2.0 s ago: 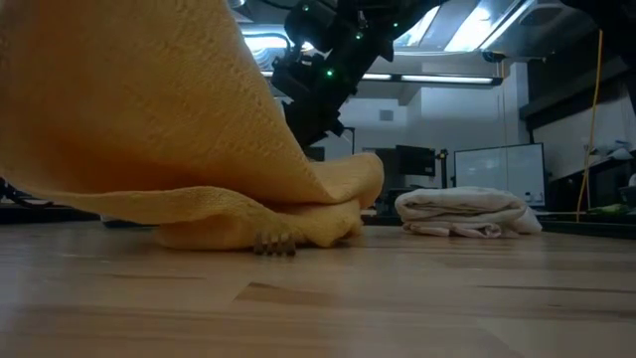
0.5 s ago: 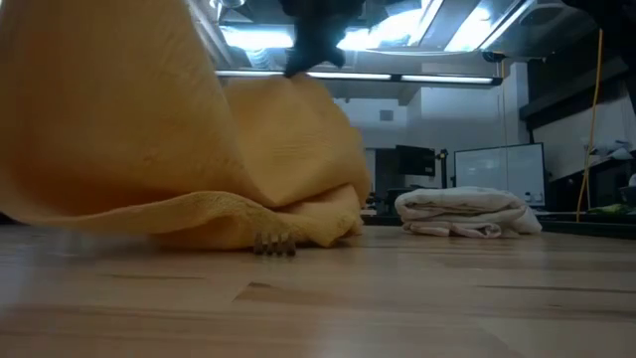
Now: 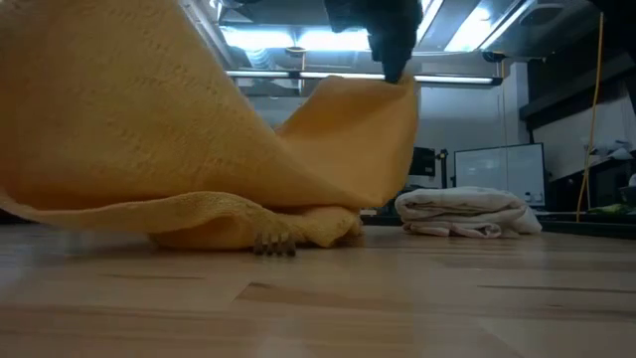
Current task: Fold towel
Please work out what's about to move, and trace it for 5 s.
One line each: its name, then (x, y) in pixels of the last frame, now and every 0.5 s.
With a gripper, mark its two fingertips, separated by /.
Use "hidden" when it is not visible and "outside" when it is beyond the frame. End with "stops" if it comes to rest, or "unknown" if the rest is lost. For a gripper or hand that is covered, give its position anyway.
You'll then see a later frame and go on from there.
yellow towel: (184, 139) (184, 149) (164, 164) (164, 170) (164, 174) (164, 174) (164, 174) (172, 162) (219, 139) (276, 114) (330, 85)
robot's right gripper: (393, 81)/(393, 81) (432, 93)/(432, 93) (422, 137)/(416, 140) (385, 111)/(367, 126) (427, 169)/(393, 176) (452, 284)/(411, 268) (439, 298)/(433, 295) (404, 180)/(402, 180) (356, 7)/(356, 7) outside outside

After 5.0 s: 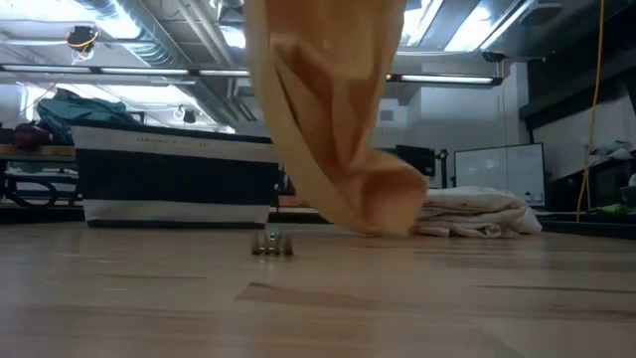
yellow towel: (330, 85) (243, 89) (237, 89) (230, 89) (224, 89) (221, 89) (217, 91) (210, 98) (280, 123) (298, 141) (239, 136)

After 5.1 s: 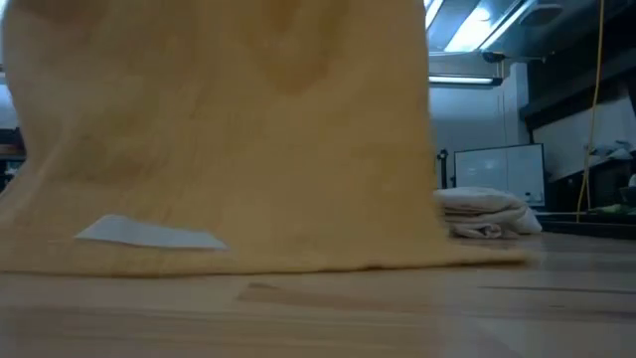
yellow towel: (224, 134) (243, 134) (262, 134) (248, 139) (303, 144) (303, 140) (311, 139) (317, 143) (320, 150) (330, 175) (336, 176)
robot's left gripper: outside outside outside outside outside outside outside outside outside (120, 71)/(120, 71) (155, 81)/(155, 81)

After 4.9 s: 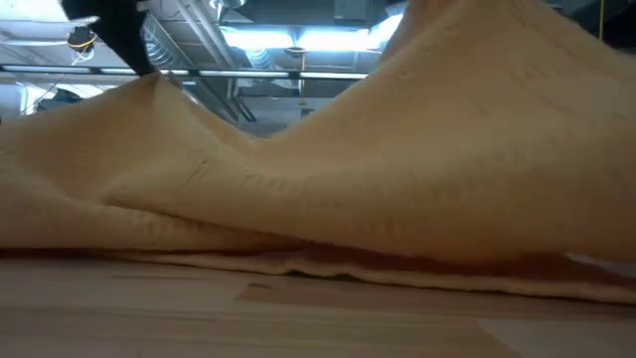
yellow towel: (338, 179) (327, 165) (318, 153) (309, 137) (280, 86) (295, 77) (268, 94) (267, 116) (308, 164) (318, 179) (318, 179)
robot's left gripper: (147, 78)/(147, 79) (180, 73)/(180, 73) outside outside outside outside outside outside outside outside outside

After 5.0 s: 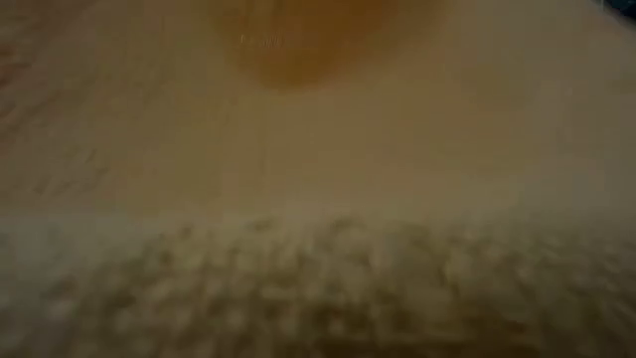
yellow towel: (318, 179) (293, 189) (279, 193) (270, 197) (271, 199) (281, 209) (300, 215) (318, 213) (319, 222) (321, 230) (323, 239)
robot's left gripper: outside outside outside (89, 22)/(89, 21) outside outside outside outside outside stops
robot's right gripper: outside outside (382, 21)/(382, 22) (383, 67)/(383, 68) (402, 31)/(402, 33) (422, 33)/(421, 34) (558, 73)/(555, 75) outside/(631, 92) outside outside outside

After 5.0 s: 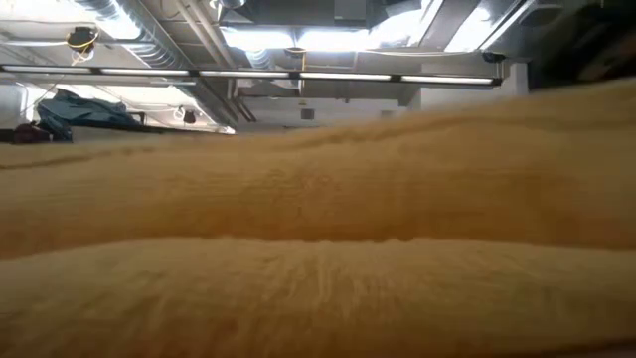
yellow towel: (323, 239) (323, 241) (323, 241) (323, 241) (319, 232) (327, 256) (333, 273) (333, 273) (303, 267) (253, 257) (214, 249)
robot's left gripper: outside outside outside outside outside (89, 242)/(16, 250) (123, 272)/(79, 283) (129, 273)/(88, 284) (91, 245)/(50, 247) outside (39, 295)/outside
robot's right gripper: outside outside outside outside outside outside outside outside outside/(604, 237) (470, 263)/(472, 255) (401, 245)/(412, 238)

